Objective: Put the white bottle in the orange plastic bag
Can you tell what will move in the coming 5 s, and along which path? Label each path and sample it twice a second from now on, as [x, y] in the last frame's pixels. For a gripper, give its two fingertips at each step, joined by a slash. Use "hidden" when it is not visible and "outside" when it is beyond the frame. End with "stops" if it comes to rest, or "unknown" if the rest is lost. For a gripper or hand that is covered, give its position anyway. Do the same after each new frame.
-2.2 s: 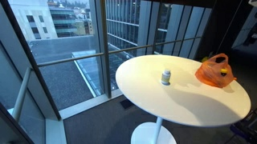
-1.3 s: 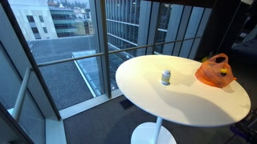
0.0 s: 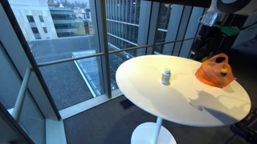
white bottle: [166, 77] [166, 77] [166, 77] [166, 77] [166, 77] [166, 77] [167, 75] [170, 70] [173, 64] [179, 58] [188, 53]
gripper: [199, 56]/[192, 58] [194, 58]/[187, 62] [194, 58]/[187, 62] [191, 61]/[184, 64] [184, 63]/[177, 67] [177, 66]/[169, 69] [170, 70]/[166, 72] [168, 69]/[165, 70] [174, 61]/[170, 62] [183, 53]/[179, 54] [193, 47]/[188, 48]

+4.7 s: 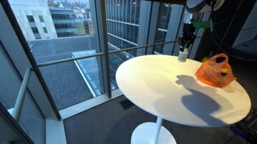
white bottle: [183, 55] [193, 51] [204, 49] [211, 54] [218, 58] [222, 62] [220, 64] [215, 65] [208, 67] [205, 68] [204, 69]
gripper: [187, 50]/[183, 51] [198, 45]/[193, 46] [209, 44]/[204, 45] [218, 48]/[212, 49] [224, 53]/[218, 53] [228, 57]/[222, 58] [227, 59]/[221, 60] [221, 60]/[215, 61] [213, 62]/[208, 62] [208, 64]/[202, 64] [206, 67]/[201, 67]

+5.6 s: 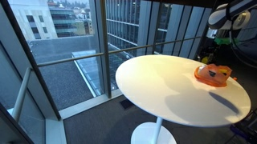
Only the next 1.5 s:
gripper: [210, 61]/[200, 62] [212, 56]/[201, 56] [215, 49]/[205, 50] [223, 43]/[213, 44]

